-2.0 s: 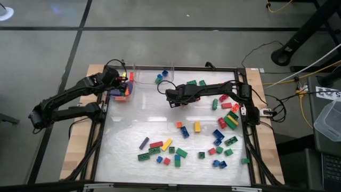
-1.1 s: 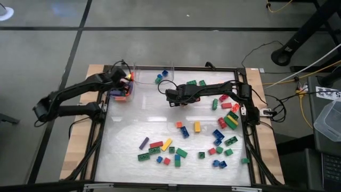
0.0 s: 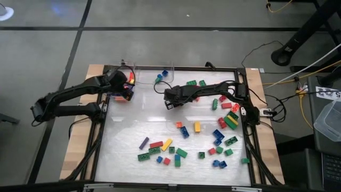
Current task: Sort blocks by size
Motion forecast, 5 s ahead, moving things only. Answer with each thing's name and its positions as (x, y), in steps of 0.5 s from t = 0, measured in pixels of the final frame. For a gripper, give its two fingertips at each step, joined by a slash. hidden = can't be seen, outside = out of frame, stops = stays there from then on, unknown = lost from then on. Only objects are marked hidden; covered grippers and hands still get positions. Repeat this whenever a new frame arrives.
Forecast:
red brick: hidden (152, 107) (147, 111) (146, 112) (146, 112) (144, 109) (134, 91) (124, 80) stops
robot's left gripper: (125, 89)/(130, 92) (131, 100)/(135, 102) (137, 106)/(140, 107) (142, 110)/(145, 112) (145, 112)/(147, 113) (144, 110)/(145, 111) (133, 90)/(135, 91) (119, 79)/(122, 81) (120, 81)/(125, 83) stops
robot's right gripper: (175, 103)/(179, 102) (153, 112)/(155, 109) (148, 115)/(149, 110) (146, 115)/(147, 110) (147, 115)/(147, 110) (149, 116)/(151, 108) (169, 117)/(172, 109) (188, 126)/(192, 121) (196, 132)/(202, 127) (193, 130)/(199, 128) (193, 128)/(199, 127)

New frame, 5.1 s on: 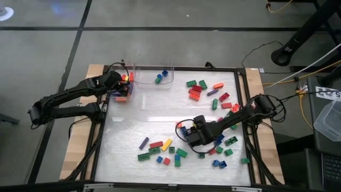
wide yellow brick: (197, 126) (191, 124) (182, 122) (163, 119) (158, 115) (158, 115) (158, 114) (150, 105) (135, 84) (128, 87) (122, 89)
robot's left gripper: (119, 83)/(124, 85) (123, 86)/(127, 89) (133, 93)/(136, 95) (144, 106)/(144, 109) (153, 112)/(154, 114) (156, 114)/(158, 116) (157, 114)/(158, 115) (152, 103)/(153, 104) (133, 83)/(135, 85) (118, 82)/(121, 83) (118, 84)/(124, 86)
robot's right gripper: (194, 128)/(201, 126) (194, 130)/(199, 128) (182, 125)/(186, 121) (163, 123)/(165, 118) (158, 119)/(159, 113) (158, 119)/(159, 114) (158, 119)/(160, 113) (160, 129)/(162, 118) (166, 141)/(165, 132) (168, 144)/(166, 137) (169, 145)/(167, 138)

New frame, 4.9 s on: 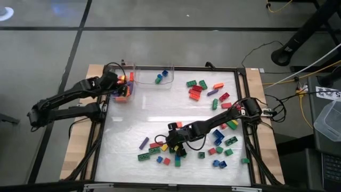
long yellow brick: (166, 145) (166, 145) (166, 145) (163, 144) (159, 142) (154, 136) (147, 120) (144, 114) (142, 108) (138, 101) (134, 95)
robot's left gripper: (118, 84)/(124, 86) (119, 84)/(125, 86) (121, 85)/(127, 87) (124, 86)/(129, 89) (133, 86)/(137, 88) (139, 98)/(141, 101) (139, 109)/(141, 113) (145, 114)/(145, 118) (147, 115)/(147, 116) (146, 110)/(146, 111) (130, 87)/(131, 88)
robot's right gripper: (169, 146)/(167, 139) (170, 144)/(168, 137) (169, 145)/(166, 138) (169, 145)/(166, 139) (168, 144)/(166, 141) (159, 134)/(158, 131) (152, 118)/(151, 114) (149, 112)/(148, 108) (149, 113)/(149, 108) (149, 112)/(149, 106) (159, 125)/(159, 117)

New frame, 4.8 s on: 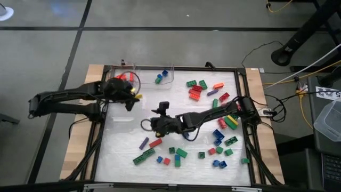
long yellow brick: (136, 97) (132, 92) (130, 92) (131, 93) (131, 93) hidden hidden hidden hidden hidden hidden
blue brick: (184, 132) hidden hidden hidden hidden hidden hidden (152, 113) (149, 111) (148, 111) (146, 108)
robot's left gripper: (138, 98)/(139, 99) (124, 80)/(125, 81) (121, 78)/(126, 81) (121, 81)/(126, 84) (133, 97)/(136, 99) (145, 105)/(147, 107) (148, 109)/(150, 112) (148, 109)/(151, 112) (149, 110)/(151, 112) (149, 110)/(150, 111) (146, 108)/(147, 110)
robot's right gripper: (151, 118)/(152, 111) (174, 132)/(176, 125) (183, 134)/(188, 129) (183, 136)/(188, 132) (175, 131)/(177, 127) (155, 121)/(157, 116) (153, 117)/(155, 112) (154, 116)/(156, 111) (150, 115)/(151, 110) (149, 114)/(151, 109) (149, 121)/(152, 110)

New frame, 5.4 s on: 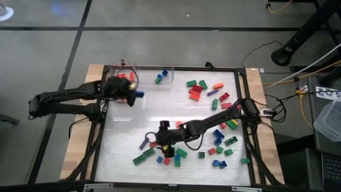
blue brick: (139, 94) (130, 94) (121, 93) (112, 93) hidden hidden hidden hidden hidden hidden (112, 93)
long red brick: (156, 143) (155, 143) (155, 143) (155, 143) (151, 133) (146, 122) (142, 112) (140, 110) (139, 106) (130, 92) (123, 82)
robot's left gripper: (137, 92)/(138, 93) (122, 77)/(125, 78) (118, 80)/(123, 82) (126, 87)/(130, 89) (135, 103)/(137, 106) (139, 108)/(140, 111) (138, 108)/(140, 111) (139, 109)/(139, 111) (139, 106)/(139, 107) (134, 87)/(135, 88) (126, 81)/(128, 82)
robot's right gripper: (156, 146)/(155, 134) (159, 146)/(157, 137) (160, 144)/(159, 140) (160, 144)/(159, 140) (149, 119)/(149, 115) (148, 112)/(148, 107) (146, 112)/(146, 108) (142, 111)/(143, 106) (143, 108)/(145, 101) (162, 123)/(165, 114) (181, 126)/(181, 118)

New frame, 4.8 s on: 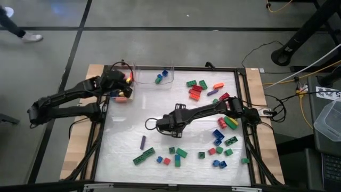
robot's left gripper: (129, 81)/(130, 82) (126, 81)/(127, 82) (120, 78)/(122, 79) (118, 78)/(123, 80) (122, 82)/(126, 84) (129, 83)/(132, 86) (136, 97)/(138, 101) (137, 122)/(139, 126) (136, 134)/(138, 137) stops
robot's right gripper: (178, 124)/(179, 116) (179, 127)/(179, 119) (179, 126)/(179, 121) (169, 114)/(169, 109) (157, 79)/(159, 74) (159, 73)/(162, 68) (156, 70)/(159, 65) (158, 70)/(161, 65) (157, 71)/(160, 66) (158, 71)/(162, 65) (156, 76)/(160, 70)

